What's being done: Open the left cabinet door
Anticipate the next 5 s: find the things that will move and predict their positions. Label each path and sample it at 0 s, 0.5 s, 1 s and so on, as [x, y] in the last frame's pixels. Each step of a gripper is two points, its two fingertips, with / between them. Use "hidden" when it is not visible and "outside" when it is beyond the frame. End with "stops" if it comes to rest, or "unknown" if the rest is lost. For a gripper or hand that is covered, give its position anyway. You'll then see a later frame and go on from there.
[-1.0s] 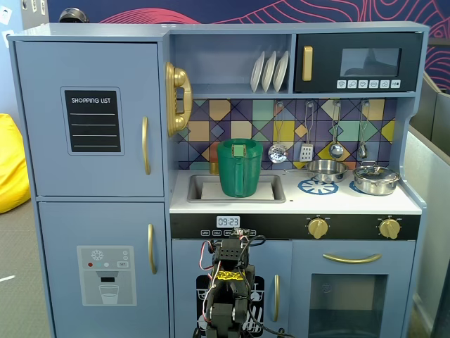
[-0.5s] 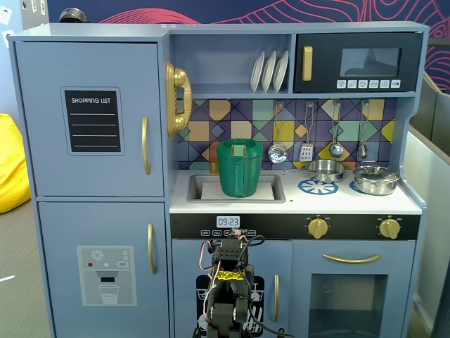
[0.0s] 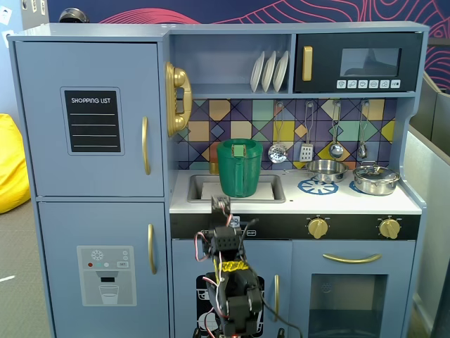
blue cabinet door with shopping list: [91, 121] [91, 121] [91, 122] [90, 123] [89, 124] [86, 127] [86, 127] [86, 127] [75, 131] [60, 137] [60, 137]
gripper: [223, 258]/[222, 258] [187, 200]/[185, 200] [162, 155]/[155, 157] [152, 154]/[145, 157] [128, 154]/[122, 157] [121, 162]/[116, 167] [148, 153]/[143, 157] [167, 154]/[163, 156] [131, 154]/[128, 157] [131, 161]/[128, 163] [223, 227]/[221, 228]

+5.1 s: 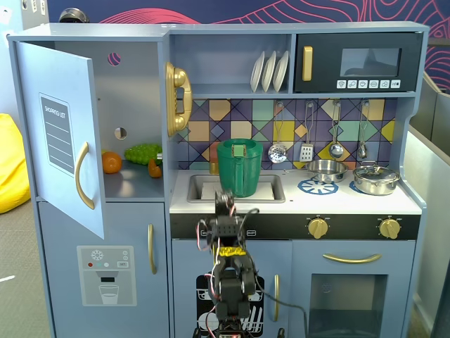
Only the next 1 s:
gripper: [228, 243]/[226, 243] [236, 294]/[233, 293] [236, 303]/[235, 303]

